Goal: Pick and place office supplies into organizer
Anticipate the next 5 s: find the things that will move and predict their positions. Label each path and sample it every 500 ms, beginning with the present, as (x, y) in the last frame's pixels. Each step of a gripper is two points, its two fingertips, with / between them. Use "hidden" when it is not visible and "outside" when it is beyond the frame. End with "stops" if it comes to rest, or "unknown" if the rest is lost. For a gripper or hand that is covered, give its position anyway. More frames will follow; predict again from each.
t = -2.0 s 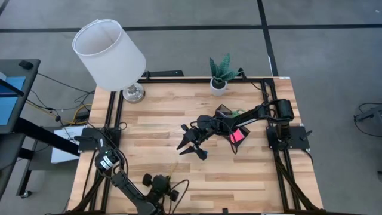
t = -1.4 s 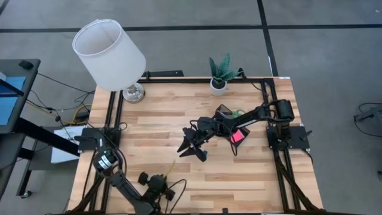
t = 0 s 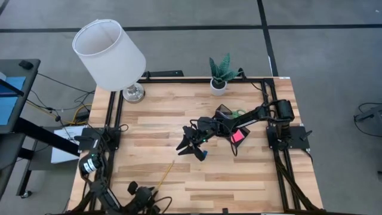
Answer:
yellow pencil: (165, 176) (166, 176) (166, 176) (167, 174) (169, 163) (172, 167) (174, 169) (175, 170) (177, 169) (180, 169) (185, 168)
robot's left gripper: (154, 187)/(157, 190) (156, 185)/(159, 188) (158, 183)/(161, 186) (162, 177)/(162, 178) (163, 168)/(163, 168) (166, 173)/(166, 173) (168, 173)/(168, 173) (169, 174)/(169, 174) (173, 174)/(174, 175) (174, 173)/(174, 174) (171, 169)/(174, 172)
robot's right gripper: (178, 155)/(176, 150) (178, 155)/(176, 150) (178, 155)/(176, 150) (178, 155)/(176, 150) (183, 165)/(180, 161) (184, 164)/(182, 160) (177, 167)/(174, 163) (177, 169)/(174, 165) (177, 171)/(175, 167) (178, 170)/(177, 170) (176, 166)/(175, 166)

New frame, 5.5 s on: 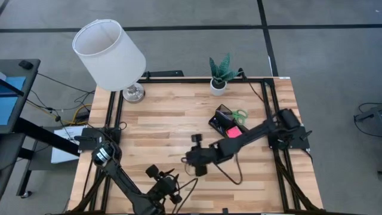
yellow pencil: (189, 168) hidden hidden hidden hidden hidden hidden (230, 114) stops
robot's left gripper: (174, 168)/(178, 172) (174, 168)/(177, 173) (173, 170)/(176, 174) (173, 170)/(176, 175) (172, 170)/(176, 175) (172, 170)/(176, 175) (169, 177)/(173, 181) (167, 180)/(171, 185) (172, 171)/(176, 175) stops
robot's right gripper: (186, 155)/(186, 155) (228, 126)/(228, 126) (234, 114)/(234, 113) (235, 115)/(234, 114) (229, 111)/(229, 107) (228, 119)/(227, 113) (213, 166)/(210, 161) (211, 163)/(208, 158) (202, 160)/(199, 155) (203, 158)/(200, 155) (204, 157)/(201, 154)

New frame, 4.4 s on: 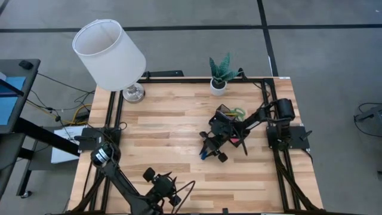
blue eraser: (204, 155) (204, 155) (204, 155) hidden (203, 155) (200, 155) (200, 155) (200, 155) (199, 155) (198, 154) (192, 147)
robot's right gripper: (202, 159)/(200, 155) (205, 158)/(202, 155) (200, 162)/(196, 158) (202, 165)/(197, 160) (206, 163)/(202, 160) (199, 158)/(195, 155) (199, 158)/(195, 155) (199, 158)/(195, 155) (199, 160)/(195, 157) (197, 158)/(193, 155) (191, 153)/(191, 152)

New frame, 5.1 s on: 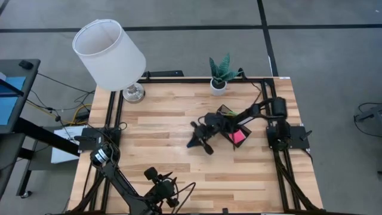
blue eraser: (190, 144) hidden hidden hidden hidden (221, 128) stops
robot's left gripper: (172, 171)/(175, 176) (173, 171)/(176, 176) (173, 171)/(176, 176) (173, 171)/(176, 176) (173, 171)/(176, 176) (163, 176)/(166, 182) (145, 141)/(148, 146) (143, 128)/(146, 133) (144, 131)/(146, 136) (163, 143)/(164, 149) (150, 131)/(150, 137)
robot's right gripper: (188, 149)/(187, 148) (203, 131)/(204, 130) (217, 126)/(218, 126) (217, 126)/(219, 123) (214, 124)/(216, 120) (216, 148)/(217, 143) (239, 158)/(239, 152) (232, 149)/(231, 144) (239, 140)/(238, 135) stops

